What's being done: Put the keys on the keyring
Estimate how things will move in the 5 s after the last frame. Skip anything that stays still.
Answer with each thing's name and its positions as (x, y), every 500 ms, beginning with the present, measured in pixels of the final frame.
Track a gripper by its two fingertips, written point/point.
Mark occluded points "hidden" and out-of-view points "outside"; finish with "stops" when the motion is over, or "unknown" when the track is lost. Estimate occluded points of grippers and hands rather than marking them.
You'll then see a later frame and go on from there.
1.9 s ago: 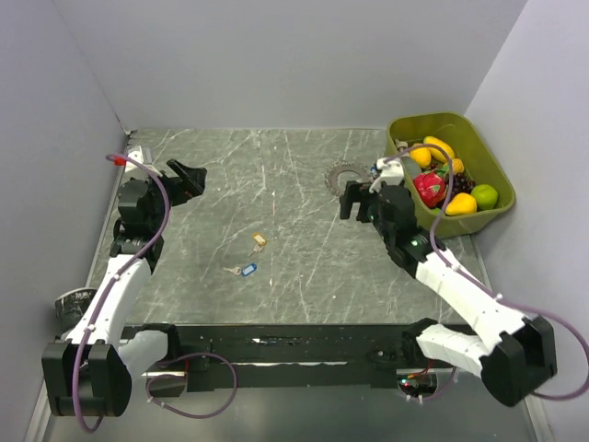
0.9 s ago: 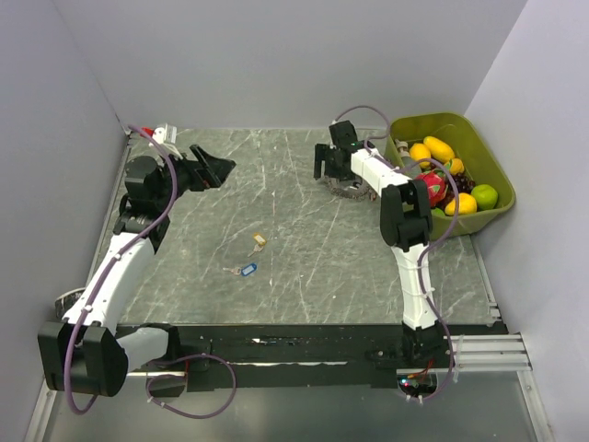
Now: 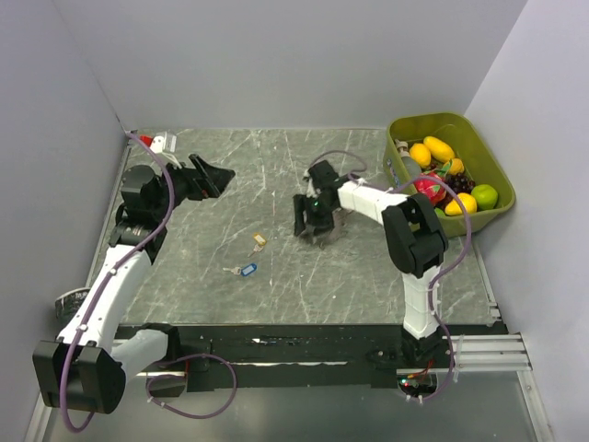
large metal keyring disc with keys: (323, 224) (314, 232) (307, 239) (308, 237) (310, 236) (312, 236) (314, 239) (314, 246) (313, 247) stops
robot's left gripper: (210, 172)/(233, 172) (242, 206)/(264, 203) (274, 238)/(295, 237) (286, 232)/(302, 232) (282, 220)/(304, 222) (275, 235)/(296, 234) (288, 236)/(300, 235) (291, 222)/(307, 221) (275, 240)/(294, 239) (283, 246)/(297, 244) (293, 232)/(307, 231)
robot's right gripper: (295, 235)/(314, 235) (305, 212)/(325, 213) (327, 246)/(342, 248) (323, 256)/(329, 257) (313, 255)/(322, 255) (328, 238)/(336, 238) (329, 249)/(333, 249) (316, 256)/(321, 256) (335, 237)/(344, 238) (336, 256)/(341, 256) (320, 270)/(326, 270)

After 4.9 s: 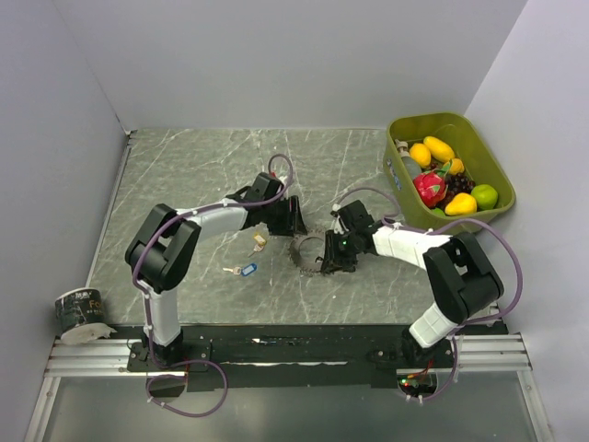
robot's left gripper: (293, 235)/(306, 233) (281, 229)/(299, 228) (279, 254)/(296, 252) (284, 250)/(298, 248) (277, 235)/(294, 234) (270, 243)/(286, 242) (277, 250)/(286, 249) (283, 251)/(287, 251) (282, 255)/(286, 255) (274, 251)/(292, 249) (274, 263)/(285, 262)
robot's right gripper: (322, 270)/(327, 270) (316, 244)/(329, 244) (329, 251)/(342, 252) (325, 263)/(336, 264) (322, 250)/(335, 249) (318, 248)/(331, 247) (330, 245)/(342, 246) (330, 254)/(340, 255) (329, 250)/(331, 251) (328, 242)/(337, 243) (318, 249)/(330, 247)

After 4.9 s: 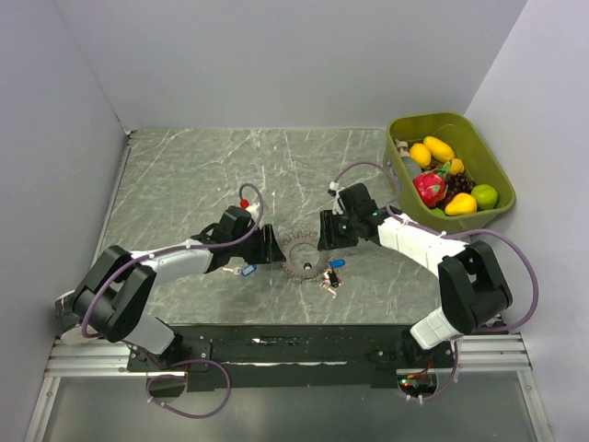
robot's left gripper: (274, 260)/(285, 259) (284, 270)/(293, 271) (284, 271)/(292, 272) (289, 273)/(289, 273) (292, 262)/(292, 262) (300, 249)/(300, 249) (311, 246)/(311, 246) (313, 249)/(313, 249) (314, 251)/(314, 251) (312, 253)/(312, 253) (310, 231)/(312, 243)
robot's right gripper: (319, 248)/(332, 246) (316, 253)/(328, 251) (316, 252)/(328, 251) (317, 253)/(329, 251) (316, 246)/(334, 242) (315, 239)/(334, 224) (314, 254)/(319, 237) (314, 260)/(316, 244) (312, 254)/(313, 249) stops

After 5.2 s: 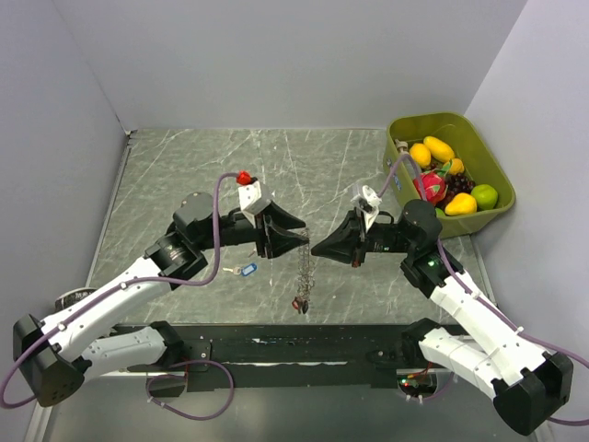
large metal keyring disc with keys: (305, 265) (310, 257) (313, 251) (313, 251) (311, 254) (311, 252) (312, 251) (308, 253) (299, 257) (294, 269) (307, 259)
robot's left gripper: (304, 224)/(308, 238) (296, 228)/(297, 242) (304, 234)/(305, 244) (311, 232)/(311, 240) (315, 233)/(316, 239) (313, 230)/(314, 238) (314, 235)/(314, 235) (308, 237)/(308, 237) (301, 243)/(301, 243) (296, 260)/(296, 260) (307, 248)/(307, 248)
robot's right gripper: (311, 250)/(311, 250) (317, 242)/(317, 242) (319, 234)/(319, 234) (319, 234)/(319, 234) (317, 236)/(317, 236) (318, 237)/(318, 237) (319, 236)/(319, 236) (324, 246)/(333, 220) (322, 248)/(332, 219) (318, 256)/(324, 226) (314, 259)/(314, 243)

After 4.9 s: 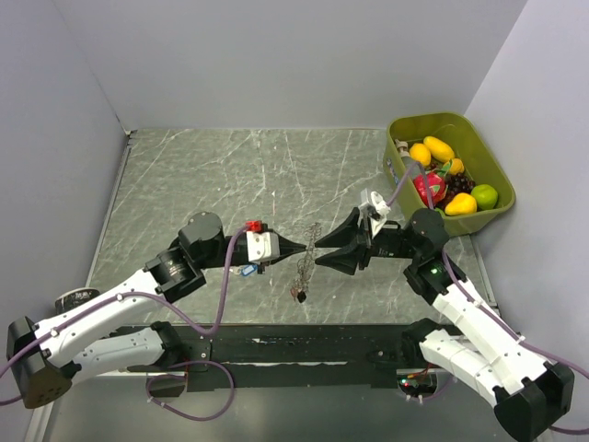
large metal keyring disc with keys: (307, 257) (306, 267) (308, 264) (308, 261) (310, 262) (309, 265) (311, 264) (314, 261) (313, 262) (315, 266) (318, 265)
robot's left gripper: (306, 248)/(306, 248) (309, 251)/(309, 251) (309, 251)/(309, 251) (294, 234)/(299, 253) (300, 245)/(300, 255) (307, 246)/(306, 256) (312, 249)/(312, 256) (315, 242)/(314, 252) stops
robot's right gripper: (315, 259)/(315, 243) (312, 256)/(312, 249) (309, 252)/(309, 252) (312, 249)/(312, 249) (313, 252)/(313, 252) (313, 250)/(313, 250) stops

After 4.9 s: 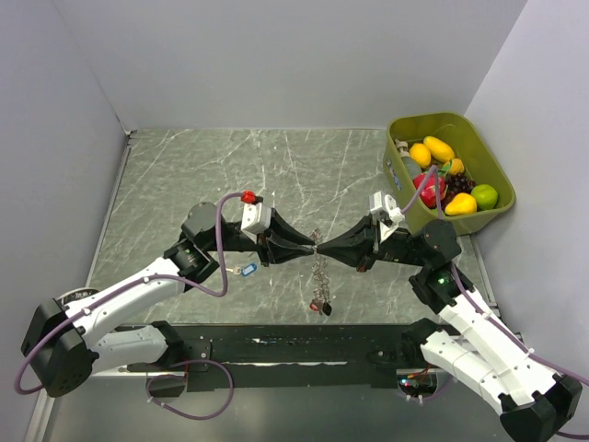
large metal keyring disc with keys: (319, 265) (314, 264) (311, 260) (302, 253) (267, 219) (221, 210) (191, 196) (202, 205) (207, 210) (203, 210) (193, 204)
robot's left gripper: (314, 243)/(314, 251) (315, 250)/(315, 250) (313, 245)/(313, 245) (298, 239)/(298, 239) (266, 209)/(266, 209) (211, 190)/(211, 190) (192, 191)/(192, 191) stops
robot's right gripper: (317, 247)/(317, 247) (316, 247)/(316, 247) (319, 255)/(322, 233) (321, 256)/(332, 222) (314, 254)/(326, 225) (300, 252)/(317, 234) (276, 262)/(294, 247) (257, 259)/(271, 250) (243, 269)/(253, 263) (239, 271)/(248, 266) (235, 273)/(244, 269)

